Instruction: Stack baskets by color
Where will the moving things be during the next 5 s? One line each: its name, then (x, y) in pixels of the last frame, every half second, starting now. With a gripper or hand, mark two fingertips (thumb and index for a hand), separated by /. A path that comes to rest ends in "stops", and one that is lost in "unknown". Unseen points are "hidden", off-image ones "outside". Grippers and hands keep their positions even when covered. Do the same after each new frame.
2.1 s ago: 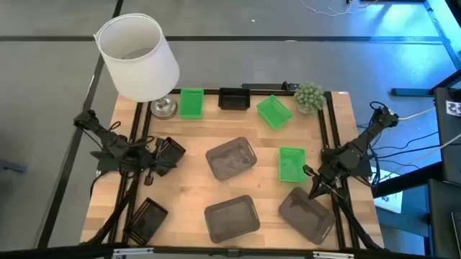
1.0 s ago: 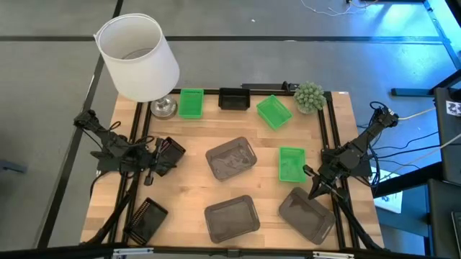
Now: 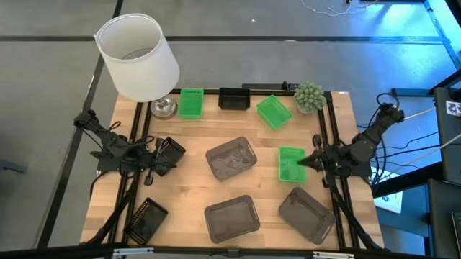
gray translucent basket: (232, 219) (232, 219) (232, 219) (232, 219) (232, 219) (232, 219) (232, 219) (232, 209) (232, 194) (232, 178) (231, 159)
robot's left gripper: (176, 168)/(176, 168) (176, 168)/(176, 168) (176, 168)/(176, 168) (174, 156)/(174, 156) (178, 156)/(178, 156) stops
robot's right gripper: (297, 162)/(297, 162) (291, 160)/(291, 160) (276, 159)/(277, 155) (262, 164)/(263, 157) (259, 171)/(257, 164) (248, 190)/(246, 183) (245, 200)/(243, 193) (244, 200)/(243, 194) (242, 195)/(242, 195) (242, 162)/(242, 162) (238, 136)/(238, 136)

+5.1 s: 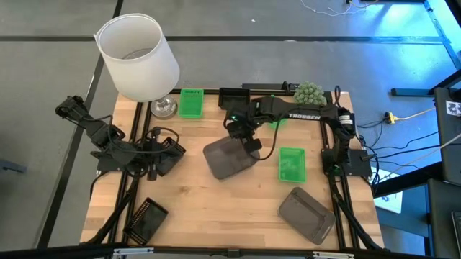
robot's right gripper: (238, 136)/(238, 136) (238, 140)/(238, 140) (241, 136)/(241, 136) (242, 135)/(242, 135) (244, 137)/(244, 137) (242, 139)/(242, 138) (242, 141)/(241, 138) (242, 160)/(242, 160) (263, 182)/(263, 182) (292, 186)/(292, 186) (301, 186)/(303, 184)

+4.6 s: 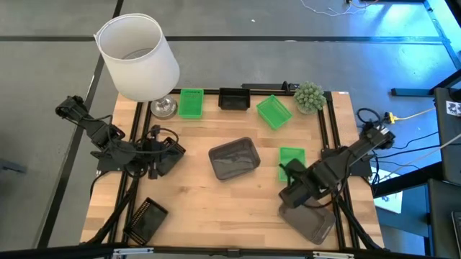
gray translucent basket: (234, 159) (234, 159) (234, 159) (234, 159) (234, 159) (234, 159) (241, 158) (247, 157) (251, 156) stops
gray translucent basket: (234, 159) (234, 159) (234, 159) (234, 159) (234, 159) (234, 159) (241, 159) (247, 158) (251, 157) stops
gray translucent basket: (307, 215) (307, 215) (307, 215) (307, 215) (298, 218) (268, 176) (256, 161) (250, 153) stops
robot's left gripper: (180, 154)/(180, 154) (181, 150)/(181, 150) (181, 149)/(181, 149) (182, 149)/(182, 149) (182, 149)/(182, 149) (182, 148)/(182, 148) (182, 148)/(182, 148) (182, 145)/(182, 145) (182, 145)/(182, 145) (182, 145)/(182, 145) (178, 136)/(178, 136)
robot's right gripper: (300, 187)/(300, 187) (300, 186)/(304, 183) (304, 196)/(309, 189) (303, 198)/(306, 193) (291, 195)/(291, 195) (258, 157)/(258, 157) (229, 136)/(229, 136) (238, 142)/(238, 142) stops

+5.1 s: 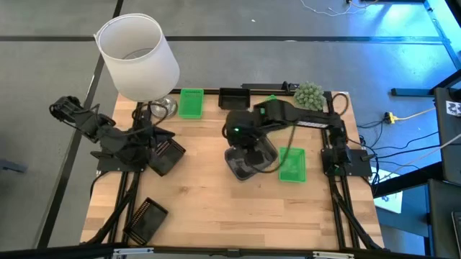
black slotted basket: (146, 221) (146, 221) (146, 221) (146, 221) (146, 221) (146, 221) (146, 221) (146, 220) (148, 217) (154, 188) (161, 158)
robot's left gripper: (176, 135)/(176, 135) (166, 143)/(167, 146) (157, 171)/(156, 175) (153, 190)/(150, 195) (160, 203)/(157, 208) (161, 208)/(159, 213) (159, 204)/(157, 208) (160, 201)/(158, 205) (158, 202)/(158, 202) (160, 166)/(160, 166) (169, 141)/(169, 141)
robot's right gripper: (239, 146)/(239, 146) (244, 150)/(244, 150) (244, 155)/(244, 155) stops

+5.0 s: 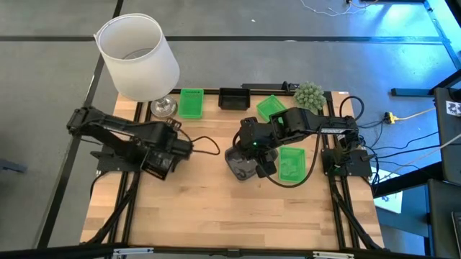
black slotted basket: (161, 158) (161, 158) (161, 158) (161, 158) (160, 160) (162, 167) (167, 171) (172, 176) (174, 180) stops
black slotted basket: (166, 156) (166, 156) (166, 156) (166, 156) (166, 159) (166, 165) (168, 173) (172, 178) (174, 181) stops
robot's left gripper: (169, 141)/(169, 141) (168, 141)/(168, 141) (172, 143)/(172, 143) (172, 144)/(172, 144) (172, 146)/(172, 146) (178, 155)/(178, 155) (182, 157)/(181, 159) (180, 162)/(180, 162) (172, 165)/(172, 165) stops

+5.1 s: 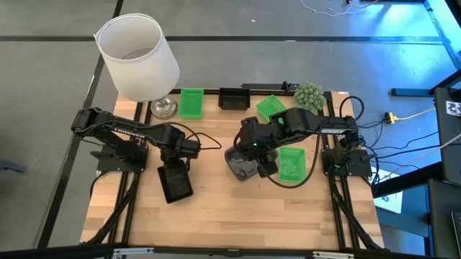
human hand: outside outside outside outside (250, 250)/(254, 245) (250, 241)/(254, 235) (251, 239)/(256, 233) (253, 237)/(257, 232) (254, 239)/(259, 233) (254, 242)/(259, 237) (249, 250)/(254, 245)
robot's left gripper: (171, 163)/(172, 166) (171, 153)/(173, 156) (169, 140)/(170, 143) (167, 135)/(168, 138) (167, 133)/(168, 136) (167, 129)/(168, 131) stops
robot's right gripper: (245, 153)/(245, 153) (244, 143)/(244, 143) (237, 121)/(237, 121) (230, 109)/(230, 105) (230, 99)/(231, 95) (236, 104)/(236, 100) (239, 109)/(238, 105) (239, 109)/(239, 106) (242, 110)/(241, 107) (242, 109)/(242, 109) (238, 109)/(238, 109)

